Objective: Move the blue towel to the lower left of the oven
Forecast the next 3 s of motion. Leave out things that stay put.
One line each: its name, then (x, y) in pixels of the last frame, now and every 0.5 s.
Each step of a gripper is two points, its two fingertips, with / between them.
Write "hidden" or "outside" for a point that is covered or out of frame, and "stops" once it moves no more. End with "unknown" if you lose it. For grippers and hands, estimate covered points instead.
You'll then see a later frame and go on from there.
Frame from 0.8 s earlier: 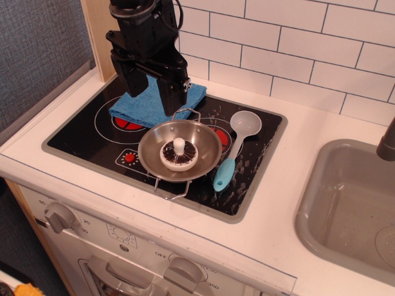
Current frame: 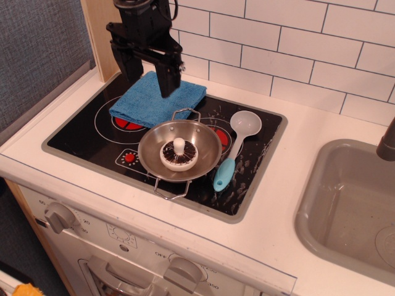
blue towel: (158, 101) (158, 101) (149, 106) (128, 117) (114, 126) (104, 133) (104, 133)
black robot gripper: (135, 80)/(168, 95) (144, 89)/(176, 102) (142, 98)/(173, 109) (122, 105)/(152, 118) (101, 110)/(132, 124) (84, 107)/(116, 122) (85, 87)/(117, 102)

